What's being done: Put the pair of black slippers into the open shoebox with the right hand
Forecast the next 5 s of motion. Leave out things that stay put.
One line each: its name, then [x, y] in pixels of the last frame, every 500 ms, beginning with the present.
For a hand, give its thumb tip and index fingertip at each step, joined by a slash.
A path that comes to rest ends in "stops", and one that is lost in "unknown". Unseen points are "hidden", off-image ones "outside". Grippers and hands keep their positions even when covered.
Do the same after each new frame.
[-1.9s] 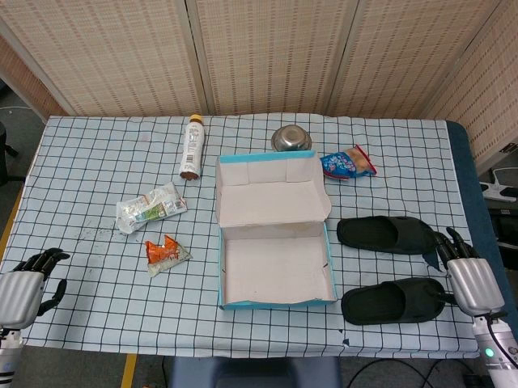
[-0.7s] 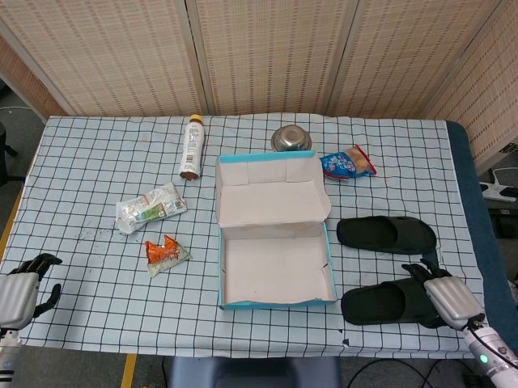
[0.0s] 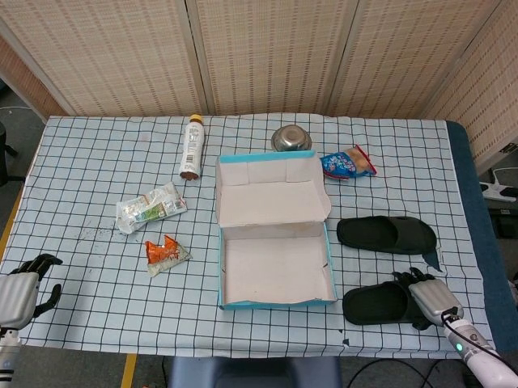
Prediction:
black slipper: [394, 302] [393, 295] [424, 285] [342, 269] [278, 265] [276, 270] [291, 276] stops
open blue shoebox: [275, 231] [275, 231] [275, 231] [275, 231] [275, 231] [278, 232] [289, 234] [284, 234] stops
right robot hand: [413, 325]/[393, 275] [415, 314]/[401, 272] [452, 307]/[438, 261] [373, 285]/[354, 242] [309, 277]/[287, 237] [304, 280]/[284, 241] [314, 284]/[297, 247] [309, 281]/[292, 245] [332, 273]/[312, 219] [386, 257]/[379, 201] [407, 261]/[403, 214]

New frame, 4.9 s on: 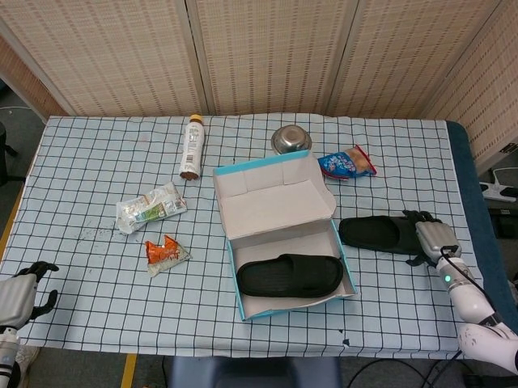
black slipper: [290, 276] [290, 276] [290, 276] [290, 276] [290, 276] [290, 276] [296, 279] [304, 281] [305, 282] [294, 287] [294, 287]
black slipper: [389, 234] [388, 240] [400, 223] [361, 218] [303, 228] [280, 239] [287, 245] [298, 248] [300, 247] [289, 250] [288, 250]
open blue shoebox: [282, 235] [282, 235] [282, 235] [282, 235] [282, 235] [282, 235] [287, 234] [294, 233] [296, 232] [282, 237] [282, 237]
right robot hand: [406, 262]/[403, 212] [408, 255]/[401, 221] [421, 244]/[418, 208] [384, 246]/[381, 207] [329, 253]/[320, 214] [303, 261]/[291, 225] [308, 265]/[296, 231] [317, 266]/[307, 235] [320, 265]/[310, 231] [316, 271]/[301, 229] [316, 272]/[299, 229]

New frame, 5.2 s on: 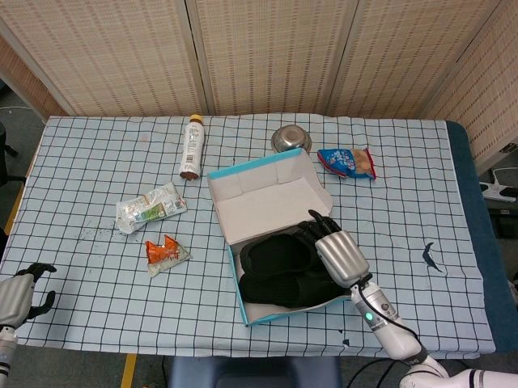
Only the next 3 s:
black slipper: [294, 287] [294, 287] [295, 284] [306, 281] [312, 281] stops
black slipper: [288, 250] [288, 250] [292, 247] [302, 246] [307, 246] stops
open blue shoebox: [282, 237] [282, 237] [286, 234] [298, 232] [303, 231] stops
right robot hand: [309, 273]/[295, 229] [283, 279]/[268, 246] [280, 276]/[266, 247] [288, 277]/[275, 247] [295, 276]/[281, 246] [344, 274]/[333, 235] [405, 266]/[402, 223]

